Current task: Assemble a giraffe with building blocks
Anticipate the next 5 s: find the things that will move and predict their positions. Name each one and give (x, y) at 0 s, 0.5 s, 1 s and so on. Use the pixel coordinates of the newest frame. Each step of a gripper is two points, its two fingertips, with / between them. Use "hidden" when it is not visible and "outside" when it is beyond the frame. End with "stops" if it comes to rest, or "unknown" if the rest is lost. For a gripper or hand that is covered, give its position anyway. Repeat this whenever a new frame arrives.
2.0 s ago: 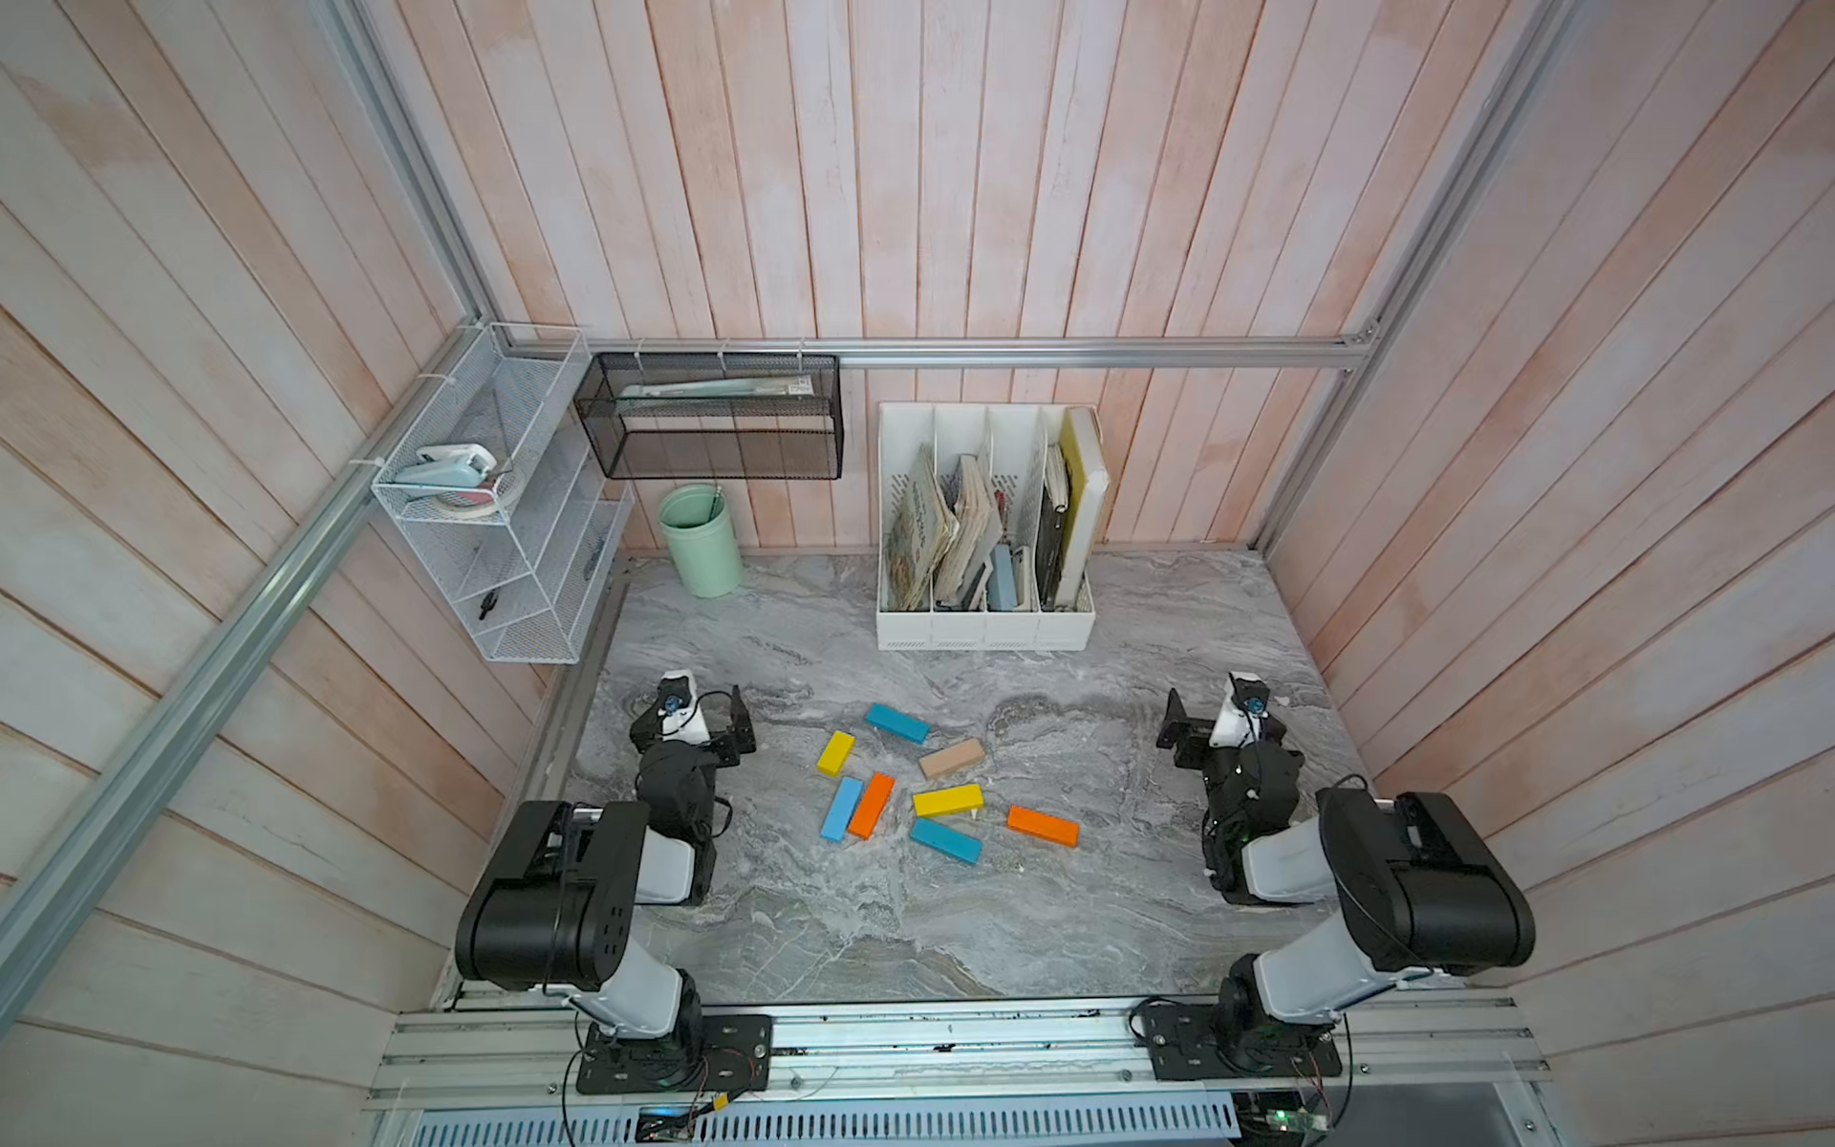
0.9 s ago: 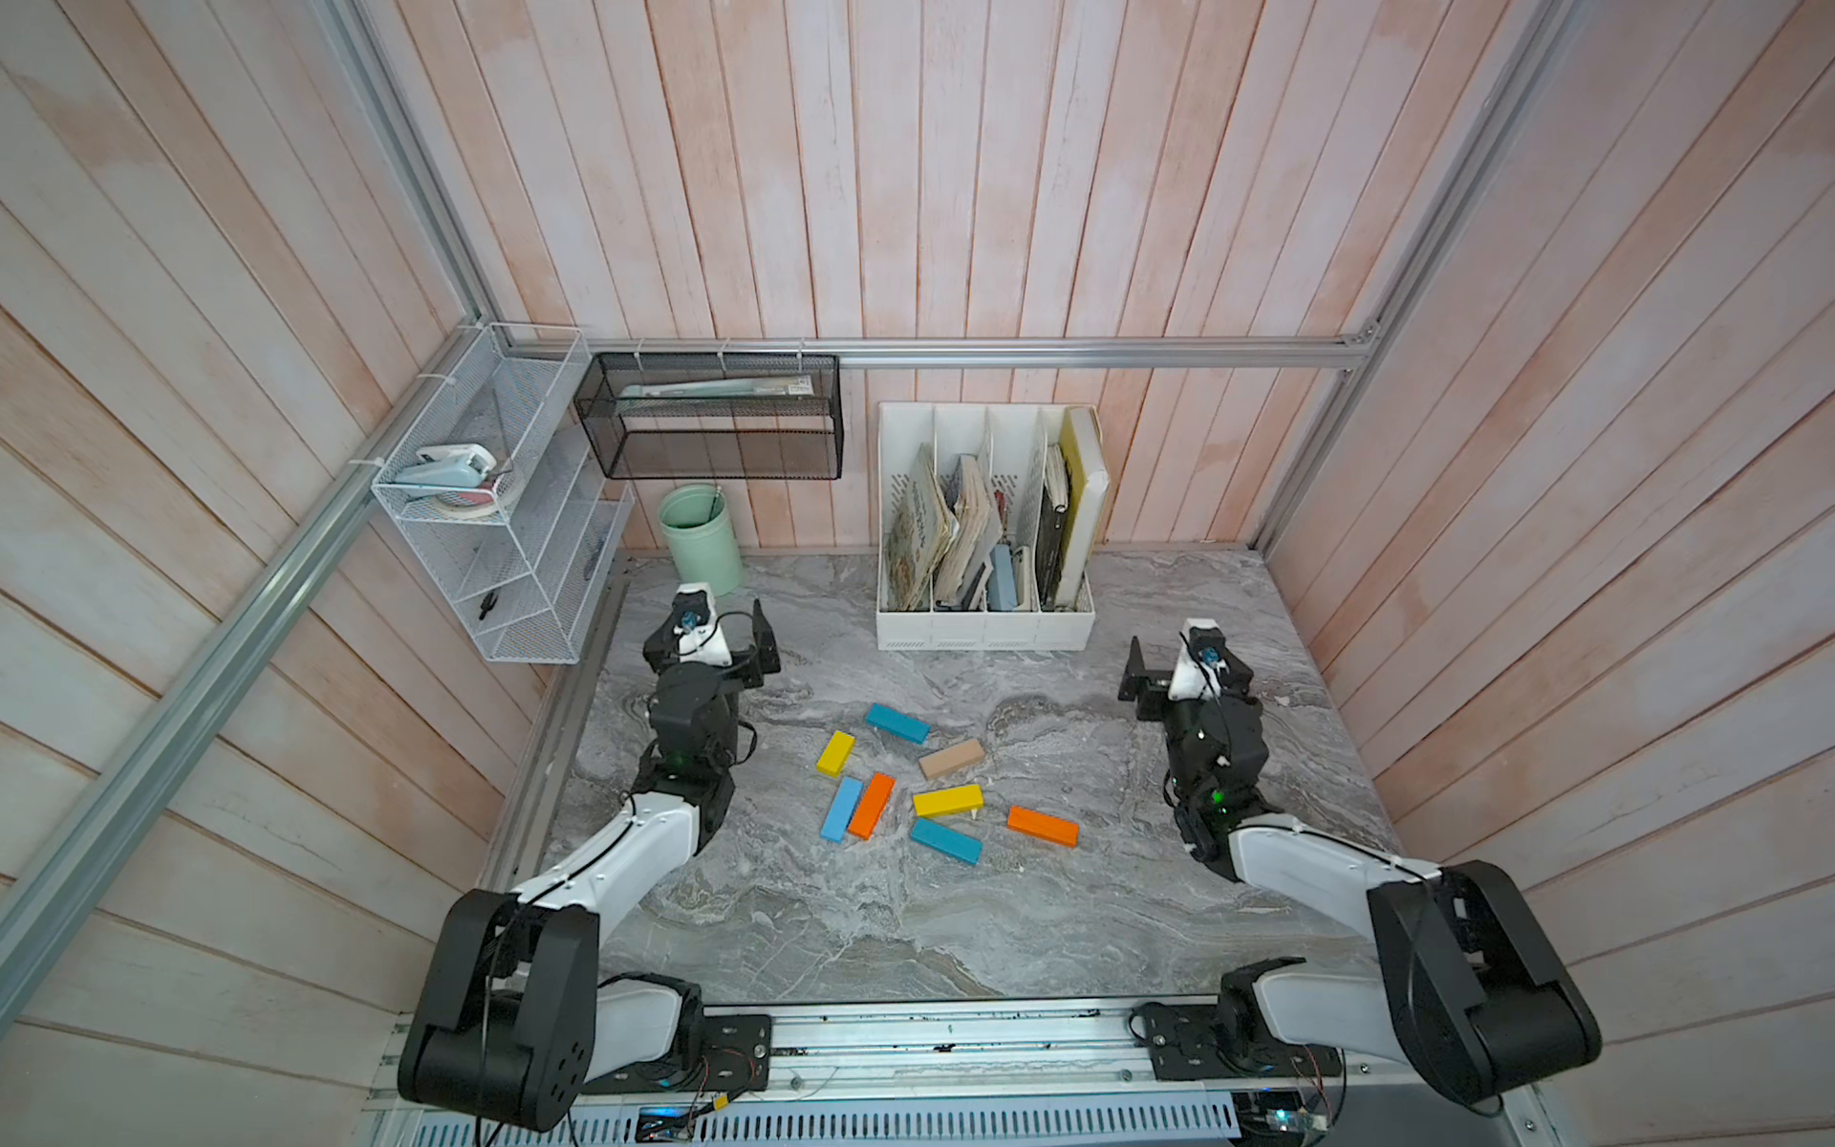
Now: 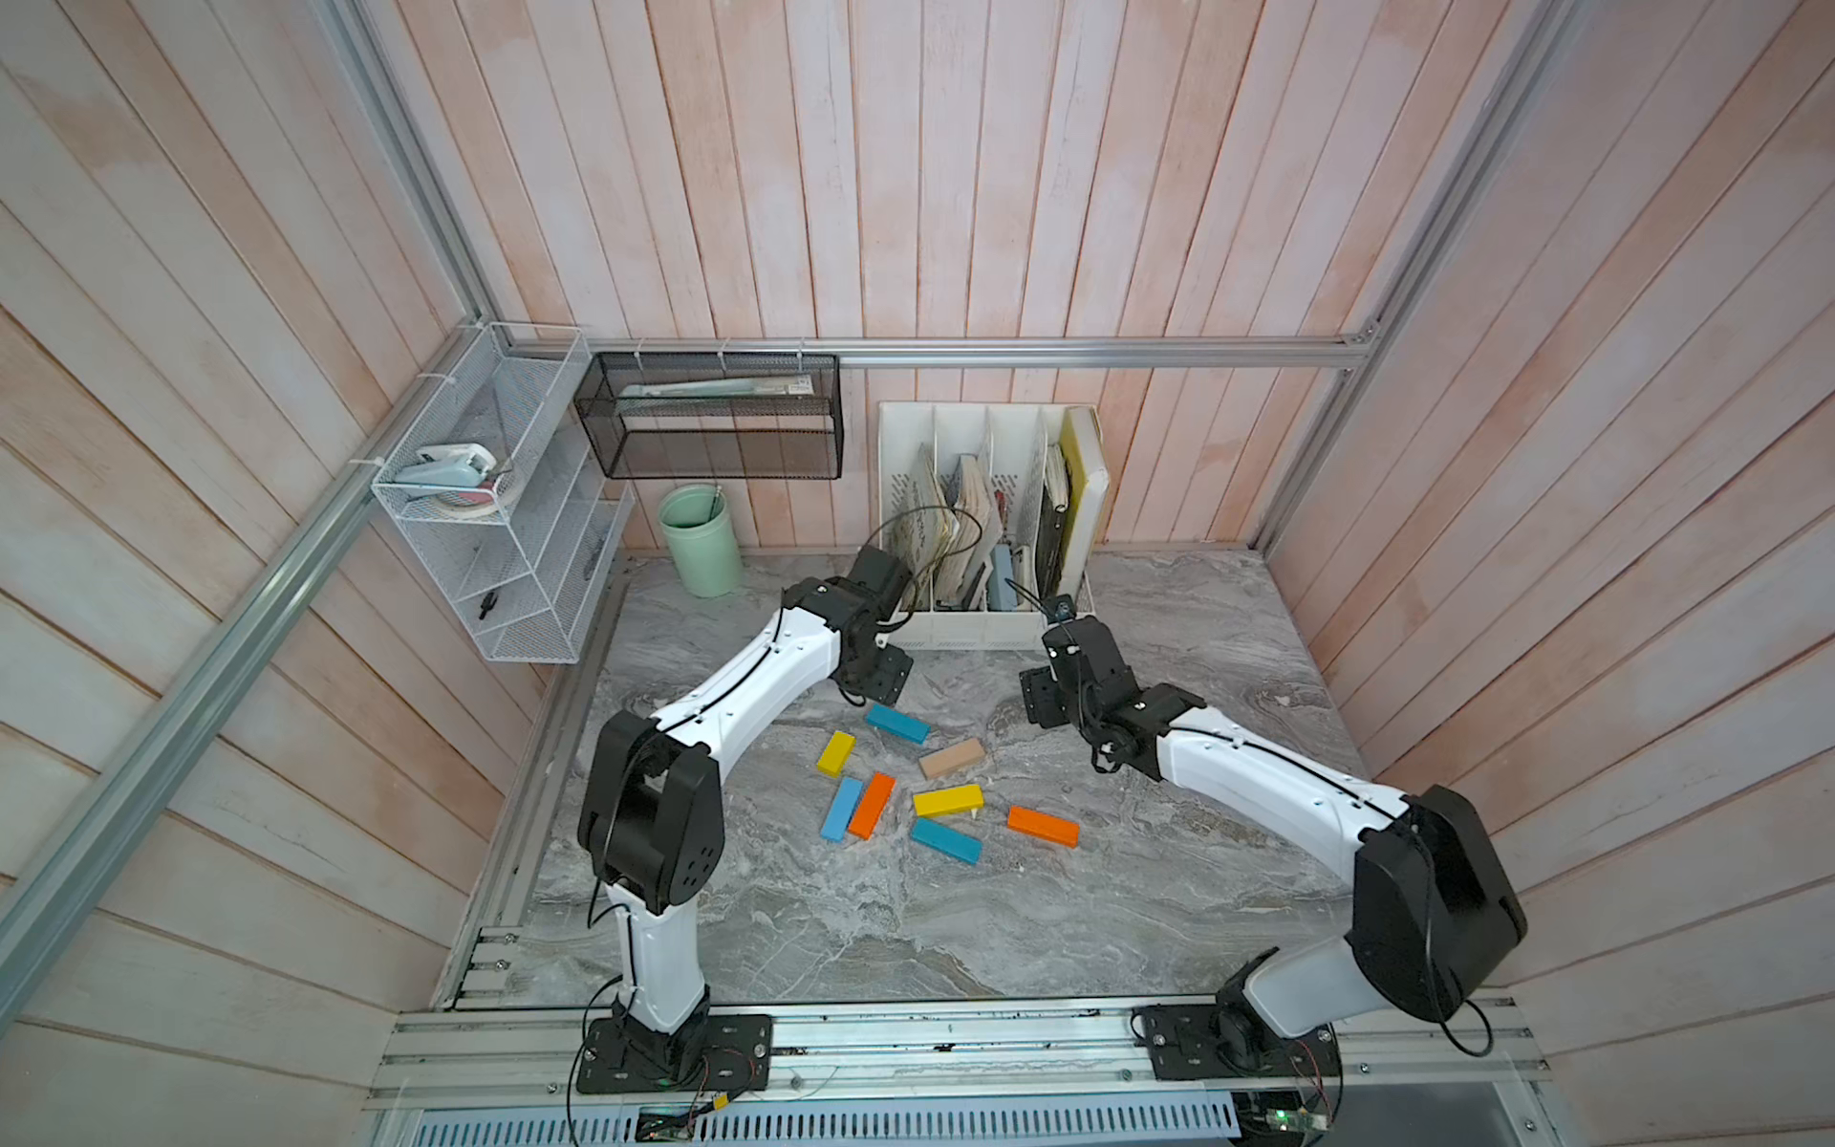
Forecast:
short yellow block: (834, 751) (834, 751) (834, 751) (834, 751) (833, 738) (832, 715) (834, 692) (836, 652) (836, 668) (843, 685) (843, 685)
robot's left gripper: (837, 666)/(888, 687) (808, 749)/(849, 767) (815, 741)/(849, 751) (820, 752)/(847, 761) (824, 744)/(842, 752) (827, 729)/(840, 742) (825, 682)/(830, 701) (830, 635)/(829, 653) (832, 662)/(831, 678) (839, 676)/(838, 693) (841, 663)/(840, 717)
robot's right gripper: (1031, 680)/(1084, 667) (1049, 703)/(1103, 691) (1053, 713)/(1107, 702) (1053, 715)/(1107, 705) (1050, 720)/(1103, 711) (1043, 727)/(1095, 717) (1035, 734)/(1084, 723) (1029, 743)/(1077, 731) (1025, 753)/(1072, 742) stops

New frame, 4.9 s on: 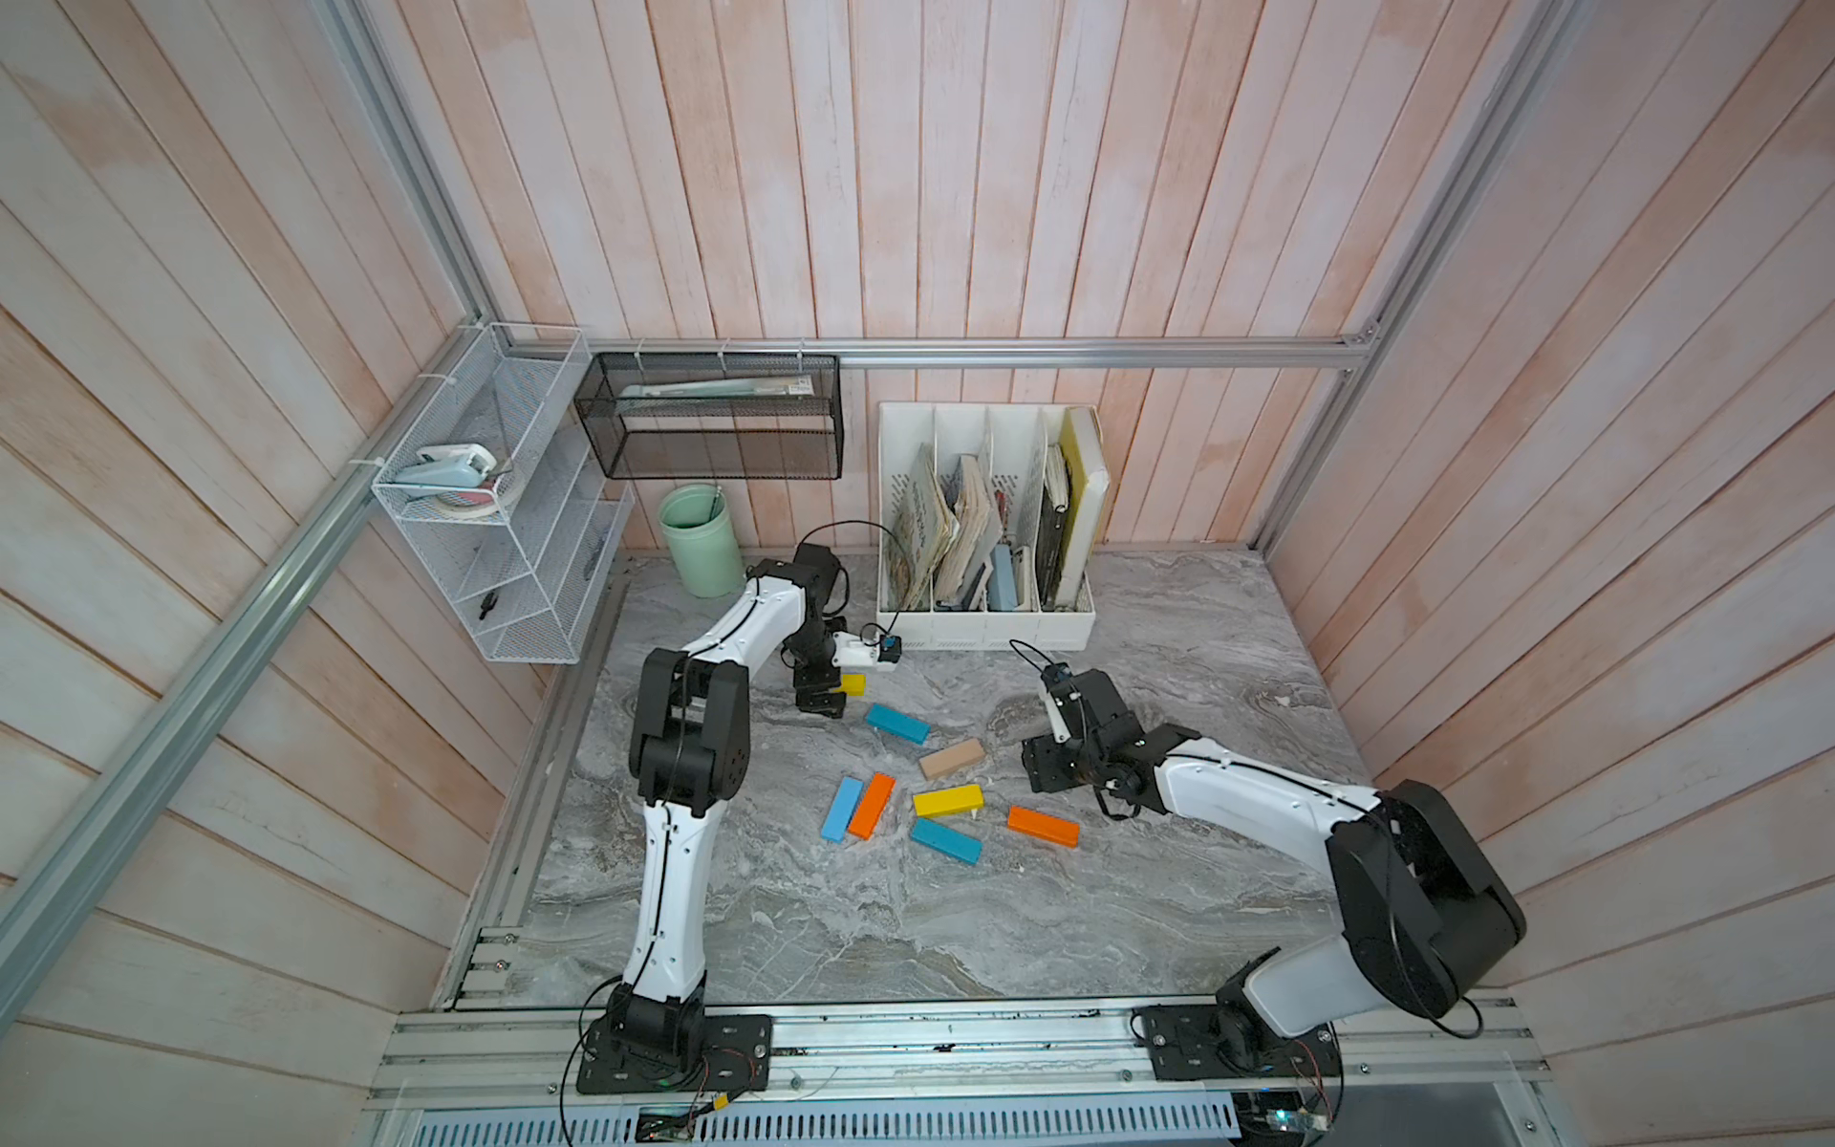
teal block: (897, 723) (897, 723) (897, 723) (897, 723) (897, 723) (897, 725) (893, 728) (892, 728) (889, 728) (873, 728) (859, 728)
robot's left gripper: (840, 662)/(838, 715) (866, 600)/(880, 662) (794, 589)/(857, 601) (798, 666)/(842, 659) (864, 722)/(865, 722) (853, 742)/(853, 742) (855, 742)/(856, 742) (868, 731)/(869, 731) (874, 734)/(875, 734) (861, 735)/(862, 735) (846, 736)/(846, 736)
robot's right gripper: (1025, 759)/(1070, 748) (991, 752)/(1036, 732) (906, 734)/(940, 707) (934, 713)/(957, 701) (926, 710)/(945, 701) (924, 724)/(930, 720) (905, 736)/(912, 732) (902, 733)/(909, 729) (898, 733)/(905, 731) (884, 737)/(891, 734) (869, 737)/(876, 734)

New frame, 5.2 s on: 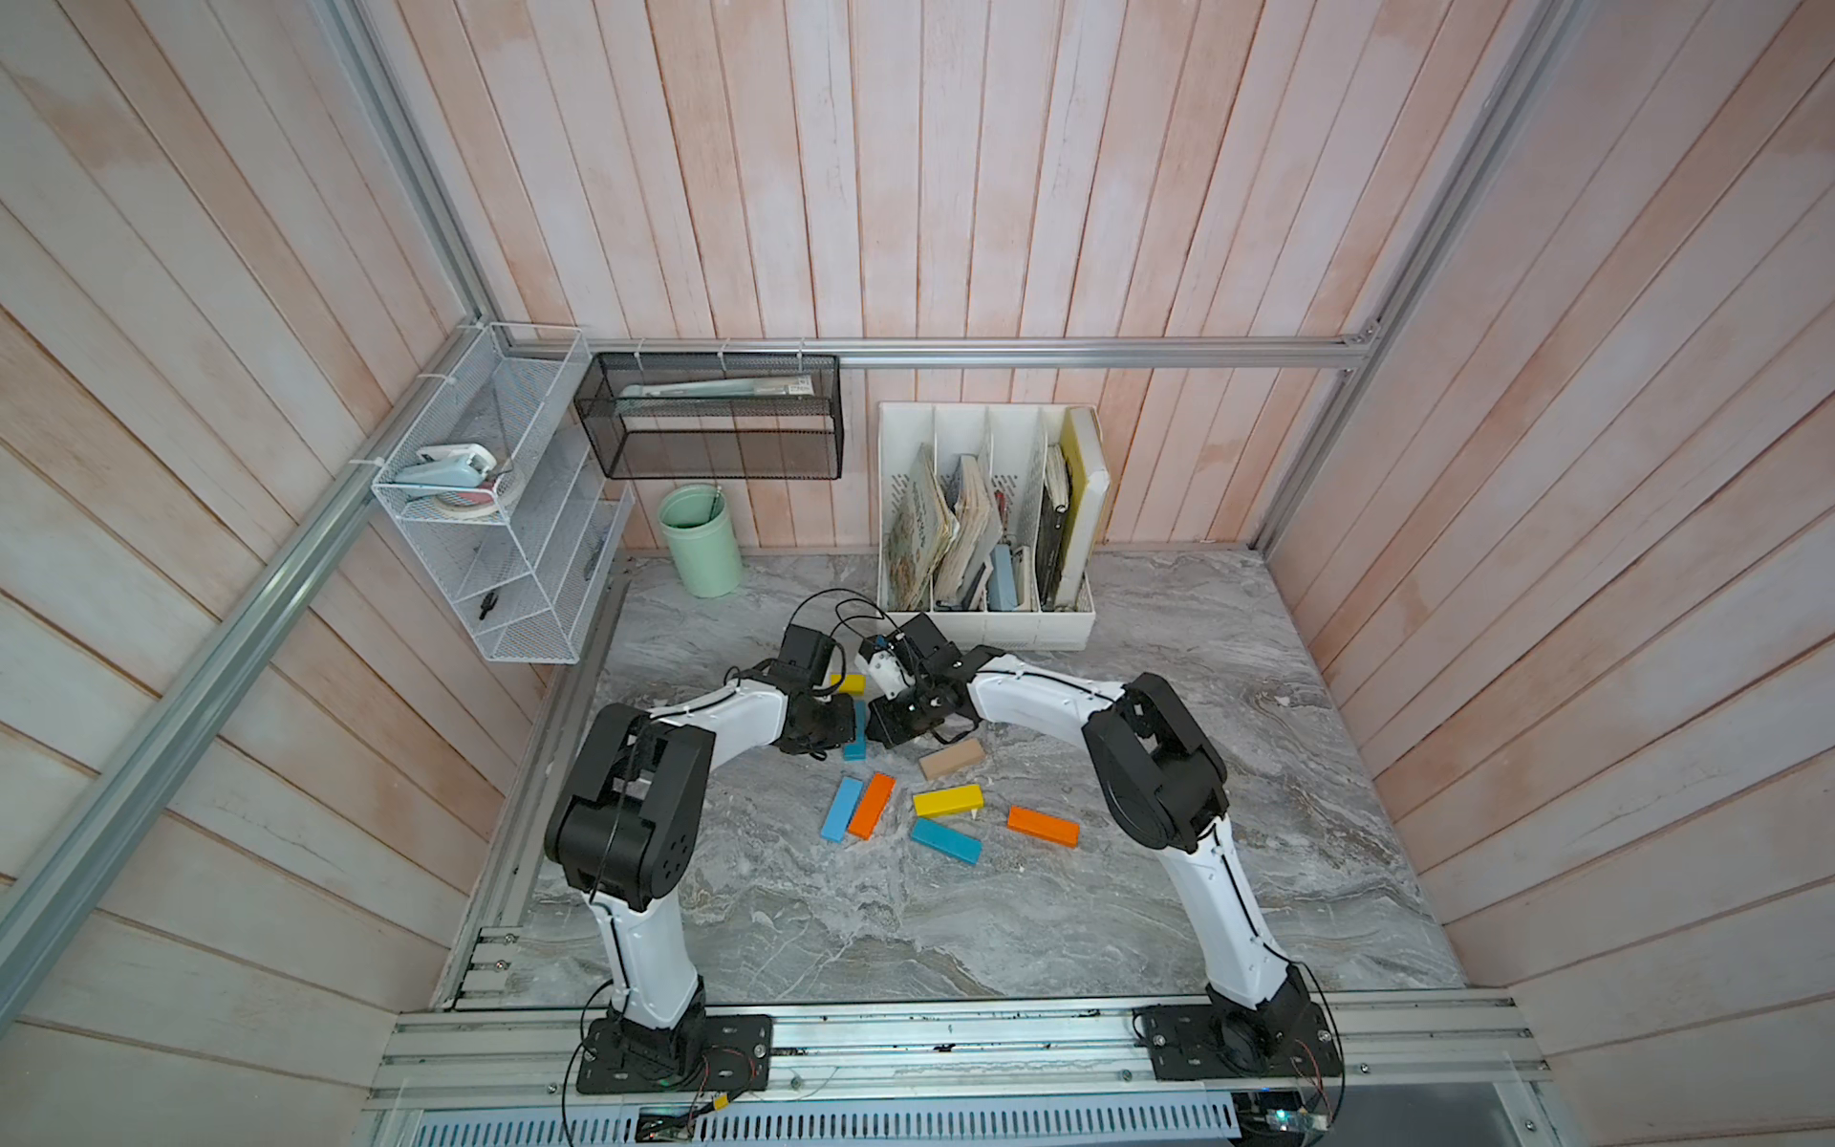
robot's left gripper: (841, 734)/(842, 734) (837, 732)/(838, 732) (838, 725)/(838, 725) (842, 725)/(842, 725) (844, 717)/(844, 717) (845, 720)/(845, 720) (848, 724)/(848, 724) (805, 718)/(814, 716) (814, 702)/(818, 701) (818, 691)/(819, 690) (818, 683)/(819, 683)
robot's right gripper: (865, 737)/(871, 734) (860, 735)/(867, 732) (861, 735)/(868, 732) (866, 729)/(873, 726) (867, 728)/(874, 725) (869, 726)/(877, 723) (872, 723)/(880, 721) (888, 725)/(895, 723) (915, 730)/(924, 728) stops

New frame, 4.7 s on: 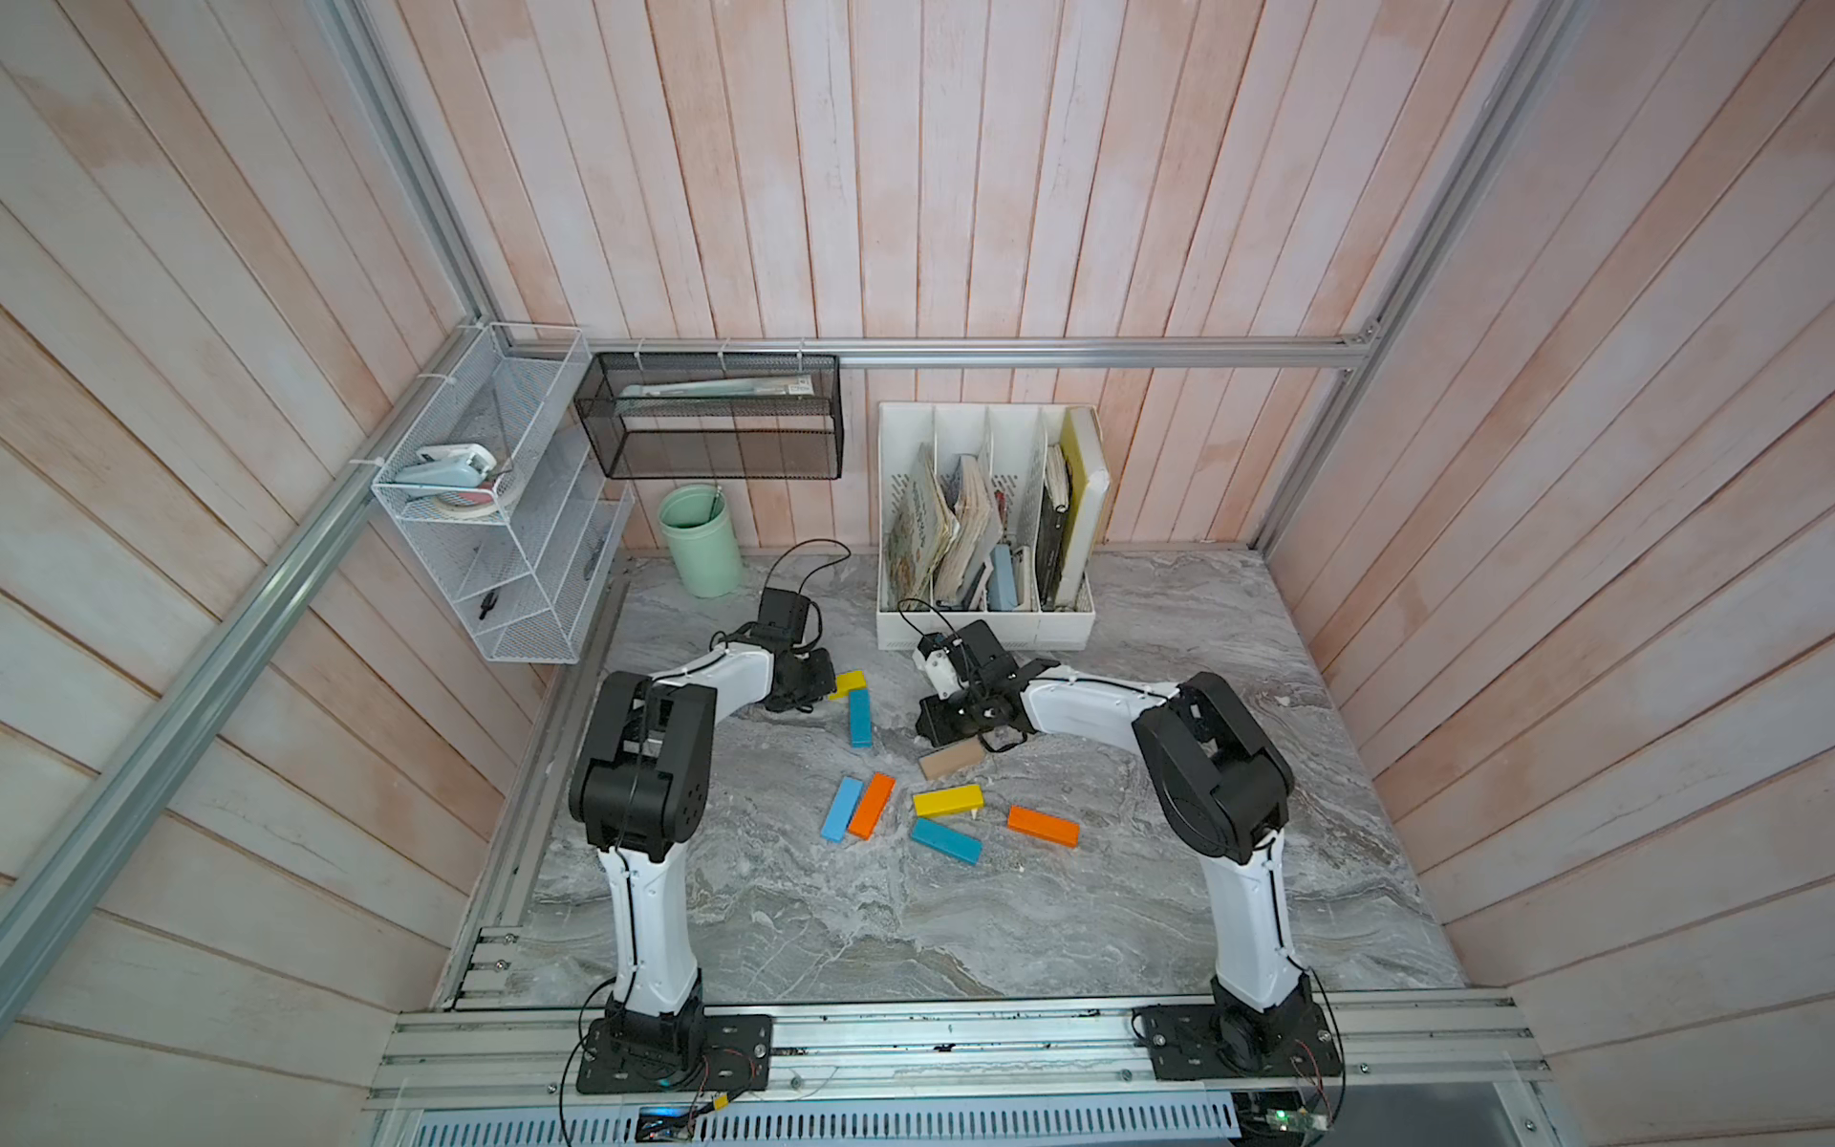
robot's left gripper: (818, 688)/(819, 688) (819, 682)/(820, 681) (821, 681)/(822, 681) (823, 679)/(823, 679) (823, 677)/(824, 677) (790, 706)/(802, 702) (822, 766)/(860, 744) (835, 774)/(875, 753) (817, 821)/(838, 813) (814, 825)/(834, 822) (834, 816)/(852, 814)
robot's right gripper: (916, 730)/(924, 727) (916, 730)/(923, 728) (891, 705)/(898, 703) (882, 697)/(889, 696) (884, 697)/(892, 695) (934, 711)/(935, 710) (901, 799)/(939, 774) (927, 804)/(965, 783) (911, 810)/(945, 791) (942, 807)/(976, 791) (944, 810)/(979, 795)

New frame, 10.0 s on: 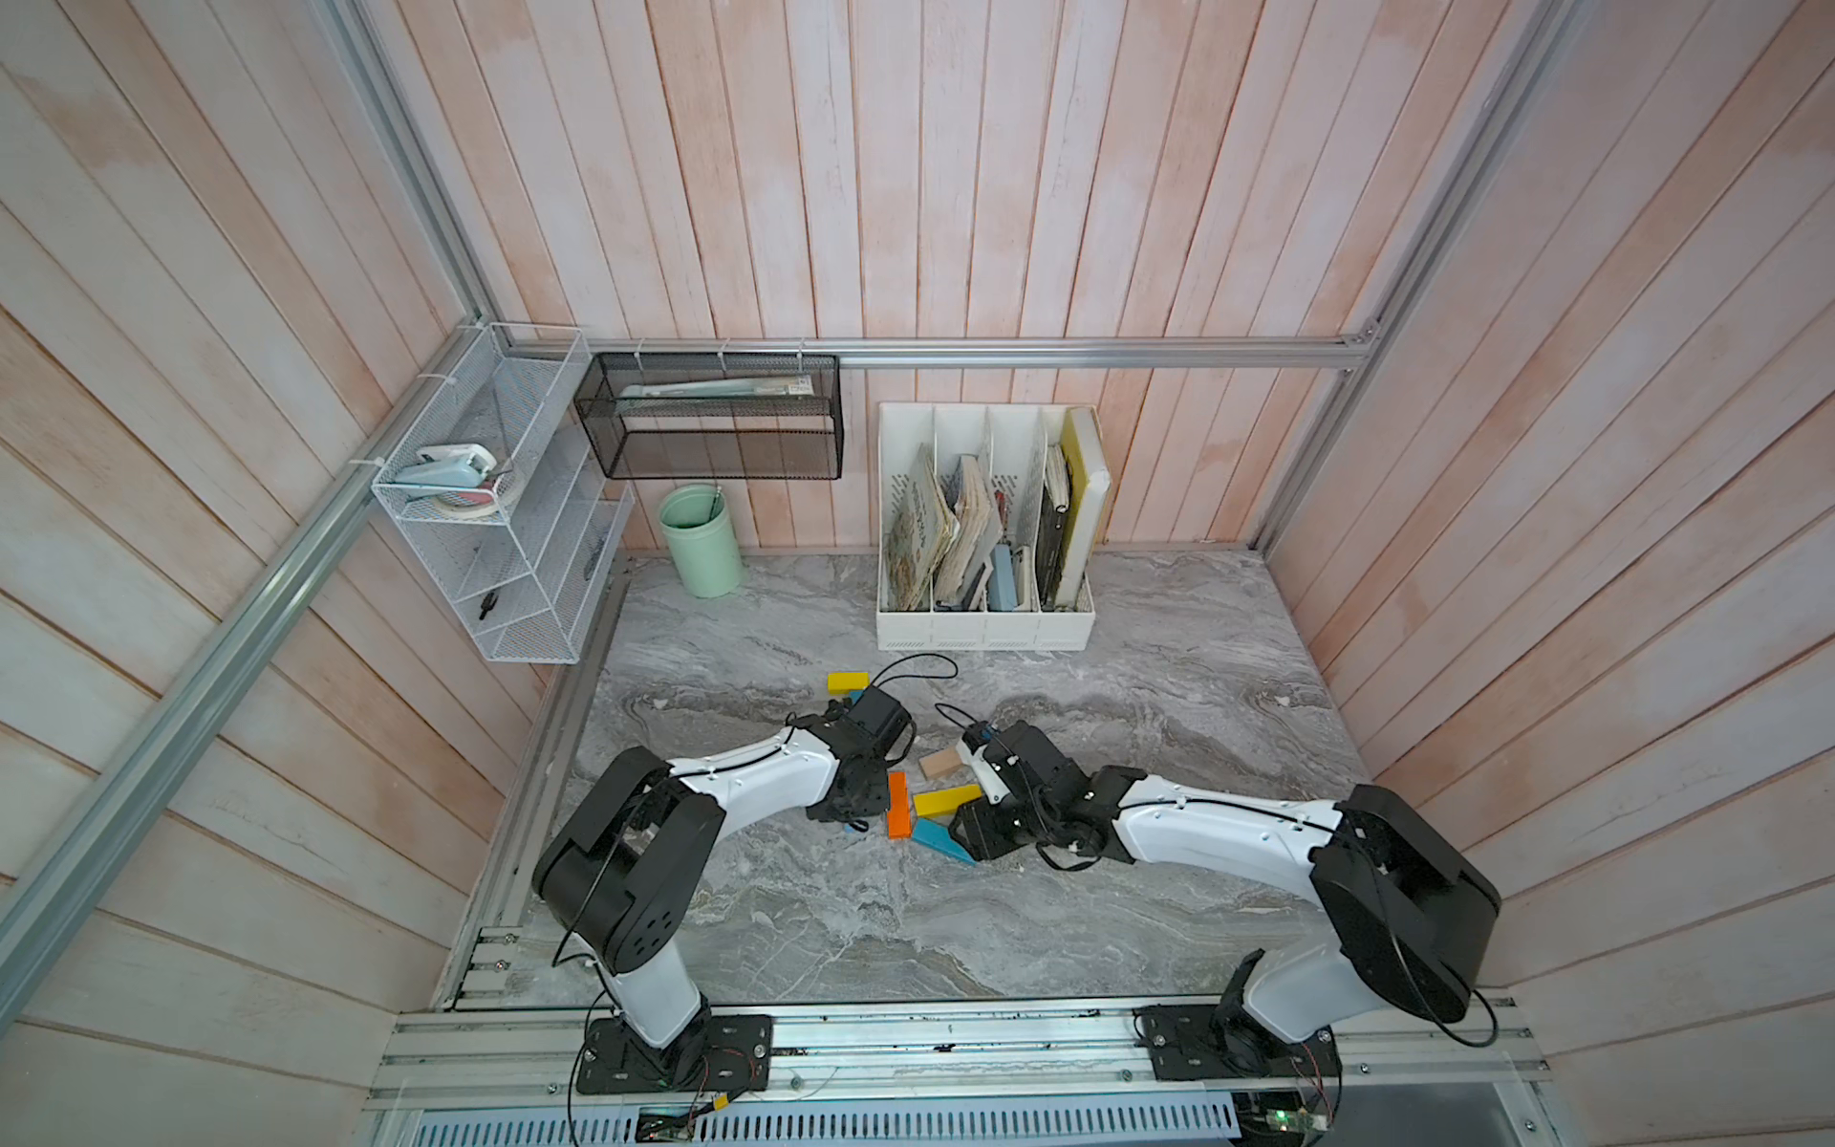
robot's left gripper: (840, 804)/(865, 801) (845, 802)/(866, 800) (860, 790)/(881, 788) (859, 789)/(880, 787) (858, 788)/(879, 785) (854, 786)/(876, 783) (852, 785)/(878, 782) (839, 787)/(883, 783) (770, 692)/(770, 692) stops
robot's right gripper: (951, 831)/(982, 819) (950, 831)/(981, 819) (951, 832)/(982, 820) (950, 832)/(982, 820) (950, 832)/(981, 820) (950, 832)/(981, 820) (949, 834)/(980, 823) (951, 834)/(981, 823) (884, 810)/(885, 809) (868, 819)/(869, 819) (867, 822)/(867, 822)

